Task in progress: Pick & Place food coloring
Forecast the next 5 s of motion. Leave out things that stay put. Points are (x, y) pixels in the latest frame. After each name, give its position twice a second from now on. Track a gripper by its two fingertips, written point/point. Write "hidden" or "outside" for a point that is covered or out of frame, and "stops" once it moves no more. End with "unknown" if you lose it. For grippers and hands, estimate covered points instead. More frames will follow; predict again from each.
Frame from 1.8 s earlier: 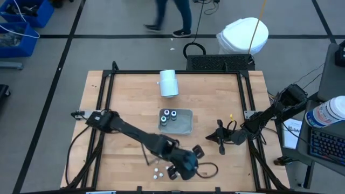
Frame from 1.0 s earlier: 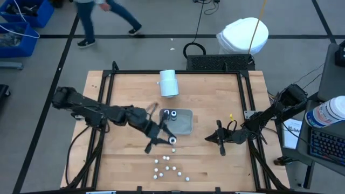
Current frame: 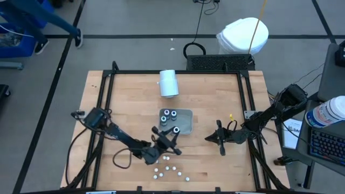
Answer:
large dark food coloring bottle: (175, 131) (174, 126) (173, 123) (172, 123) (171, 124) (172, 127) stops
robot's left gripper: (176, 126)/(180, 129) (175, 118)/(179, 121) (173, 117)/(177, 119) (171, 117)/(175, 119) (170, 119)/(175, 121) (172, 120)/(178, 125) (172, 124)/(177, 128) (173, 134)/(176, 138) (166, 152)/(165, 152) (143, 130)/(143, 130) (141, 127)/(141, 127)

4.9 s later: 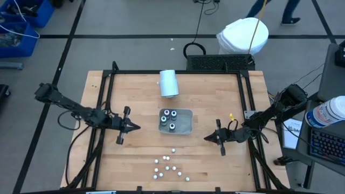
robot's left gripper: (141, 128)/(141, 128) (141, 124)/(141, 125) (141, 120)/(141, 120) (141, 117)/(141, 117) (141, 116)/(141, 117) stops
robot's right gripper: (203, 139)/(203, 139) (195, 140)/(195, 140) (183, 139)/(183, 136) (171, 132)/(173, 123) (171, 129)/(174, 121) (170, 128)/(173, 120) (171, 130)/(172, 124) (171, 127)/(173, 121) (171, 127)/(172, 121) (170, 129)/(171, 124) (170, 130)/(171, 124)

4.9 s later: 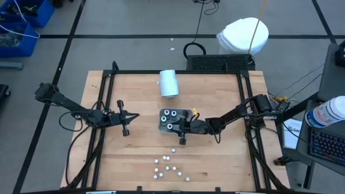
robot's left gripper: (140, 115)/(140, 115) (140, 114)/(140, 115) (139, 111)/(139, 111) (140, 119)/(140, 120) (148, 135)/(148, 136) stops
robot's right gripper: (170, 130)/(171, 125) (171, 128)/(172, 121) (182, 129)/(182, 122) (193, 127)/(193, 127) (196, 135)/(196, 135) (180, 149)/(180, 149) (169, 154)/(167, 148) (173, 154)/(171, 148) stops

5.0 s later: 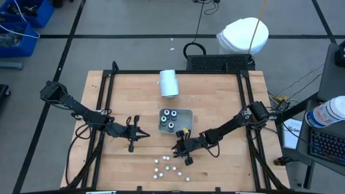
small white-capped food coloring vial: (175, 151) (178, 140) (180, 130) (182, 125) (181, 125) hidden hidden hidden hidden hidden hidden
robot's right gripper: (172, 152)/(172, 149) (174, 149)/(174, 147) (177, 129)/(177, 127) (179, 125)/(179, 123) (178, 124)/(178, 122) (177, 125)/(177, 123) (178, 122)/(178, 121) (180, 118)/(181, 116) (181, 119)/(182, 117) stops

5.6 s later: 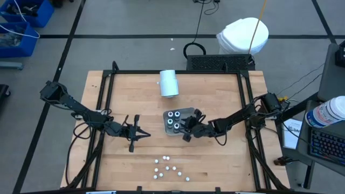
robot's left gripper: (152, 136)/(151, 136) (152, 136)/(151, 136) (152, 136)/(151, 136) (152, 133)/(152, 134) (152, 133)/(152, 133) (152, 131)/(152, 132) (153, 141)/(153, 141) (160, 166)/(159, 167) (162, 168)/(161, 173) (160, 158)/(159, 167) (158, 156)/(157, 165)
robot's right gripper: (180, 123)/(181, 120) (179, 124)/(181, 120) (179, 123)/(181, 119) (180, 121)/(182, 116) (183, 128)/(183, 128) (196, 137)/(196, 137) (207, 135)/(207, 135) stops

